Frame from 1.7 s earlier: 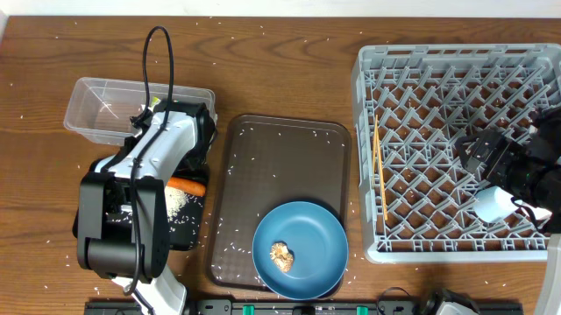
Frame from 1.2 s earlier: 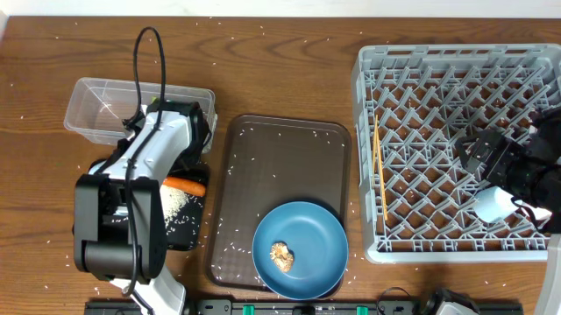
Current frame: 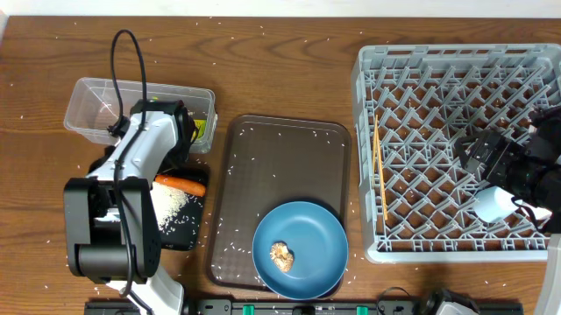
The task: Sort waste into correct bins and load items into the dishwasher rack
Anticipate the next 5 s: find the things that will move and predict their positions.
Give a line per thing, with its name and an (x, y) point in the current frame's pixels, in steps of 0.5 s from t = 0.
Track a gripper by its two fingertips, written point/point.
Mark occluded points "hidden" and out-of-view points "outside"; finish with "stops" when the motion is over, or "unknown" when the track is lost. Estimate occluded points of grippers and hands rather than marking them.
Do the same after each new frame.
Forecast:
small light blue bowl: hidden hidden (174, 130) (281, 141) (311, 152) (313, 151) (319, 150) (343, 146) hidden (489, 101) (483, 99)
left gripper: (125, 163)/(131, 168) (139, 149)/(144, 154) (153, 136)/(157, 141) (253, 144)/(256, 150) (282, 152)/(284, 159) (285, 152)/(288, 158) (291, 148)/(294, 155) (287, 138)/(303, 145) (284, 136)/(304, 144) stops
right gripper: (458, 141)/(466, 168) (448, 140)/(456, 160) (439, 140)/(445, 152) (371, 151)/(374, 159) (320, 151)/(323, 157) (322, 141)/(326, 147) (333, 137)/(336, 143) (360, 138)/(363, 144) (431, 127)/(434, 134) (494, 110)/(495, 119) (502, 97)/(499, 104)

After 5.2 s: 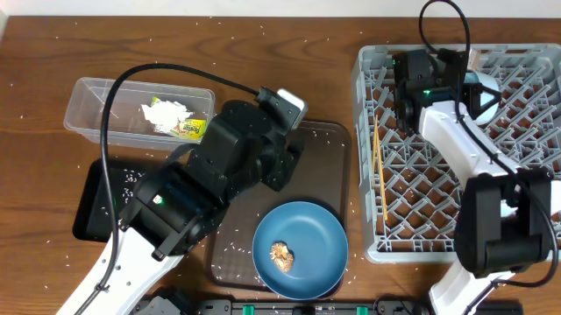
small light blue bowl: (479, 98) (466, 103) (448, 111) (442, 119) hidden hidden hidden hidden (443, 121) stops
large blue plate: (300, 250) (300, 250) (300, 250) (300, 250) (300, 250) (300, 250) (297, 249) (283, 240) (236, 209) (146, 191) (121, 181)
brown food scrap: (281, 256) (281, 256) (281, 256) (281, 256) (281, 256) (281, 256) (279, 256) (264, 253) (240, 228) (171, 191) hidden
left gripper: (282, 136)/(302, 146) (282, 137)/(302, 147) (282, 137)/(302, 147) (282, 137)/(302, 147) (267, 160)/(287, 171) (263, 199)/(270, 207) (262, 231)/(253, 236) (250, 224)/(241, 229) (206, 196)/(197, 200) (121, 177)/(114, 182) (100, 174)/(93, 178)
right gripper: (500, 94)/(496, 100) (489, 97)/(485, 104) (470, 100)/(466, 107) (437, 101)/(437, 113) (383, 117)/(385, 131) (364, 126)/(367, 139) (361, 129)/(365, 141) (382, 124)/(388, 139) (391, 118)/(398, 136) (392, 111)/(399, 132) (391, 109)/(398, 129)

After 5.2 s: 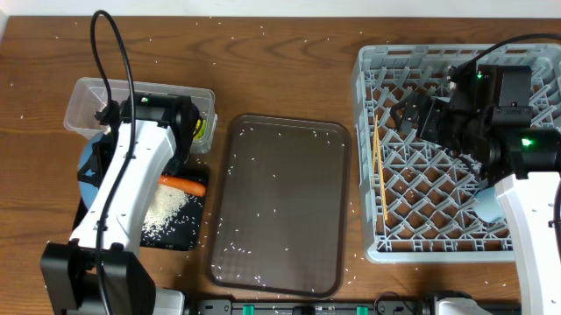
large blue plate: (110, 177) (96, 181) (104, 190) (171, 174) (237, 157) (303, 141) (396, 109) (488, 76) hidden hidden (535, 108)
brown food scrap: hidden (133, 192) (158, 205) hidden hidden hidden hidden hidden hidden hidden hidden
left gripper: (92, 173)/(84, 177) (74, 184)/(64, 188) (77, 186)/(68, 190) (136, 168)/(129, 173) (195, 151)/(190, 157) (254, 134)/(252, 140) (254, 127)/(258, 133) (254, 120)/(265, 126) stops
right gripper: (391, 108)/(397, 128) (389, 108)/(397, 129) (389, 103)/(396, 124) (370, 111)/(376, 127) (351, 119)/(356, 129) (332, 127)/(336, 132) (414, 109)/(419, 114) (496, 91)/(503, 96) outside outside (550, 50)/(556, 57)

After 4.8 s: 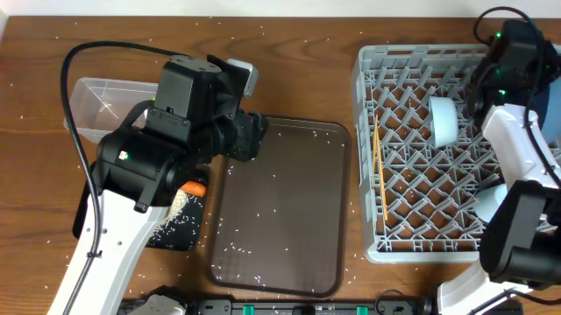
small light blue bowl: (443, 121) (443, 121) (438, 125) (434, 127) (430, 124) (426, 122) stops
large blue plate: (545, 107) (521, 109) (498, 115) (483, 119) (480, 120) stops
left gripper: (254, 119)/(266, 125) (257, 121)/(269, 127) (257, 122)/(270, 128) (255, 128)/(267, 135) (247, 140)/(261, 151) (240, 153)/(254, 166) (230, 159)/(244, 171) (182, 171)/(203, 175) stops
right gripper: (555, 57)/(559, 66) (543, 38)/(552, 44) (499, 52)/(507, 60) (450, 73)/(458, 82) (396, 105)/(403, 113) (343, 138)/(348, 144) (344, 149)/(348, 156) (345, 149)/(349, 156) (332, 157)/(338, 164) (363, 178)/(391, 173) (393, 200)/(444, 182)

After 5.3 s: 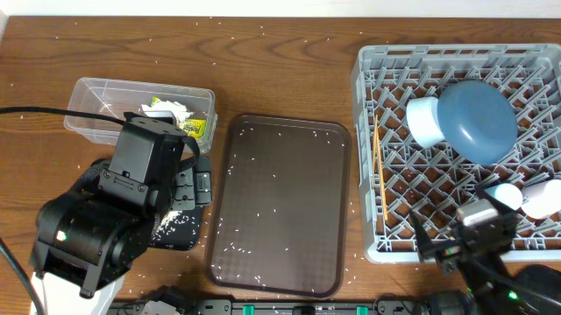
left gripper: (182, 168)/(203, 172) (182, 168)/(203, 172) (182, 168)/(203, 172) (170, 167)/(199, 170) (140, 164)/(188, 164) (110, 161)/(177, 158) (117, 172)/(181, 170) (137, 179)/(192, 176) (146, 179)/(197, 177) stops
right gripper: (411, 213)/(476, 187) (401, 203)/(462, 182) (391, 193)/(449, 176) (386, 188)/(442, 173) stops

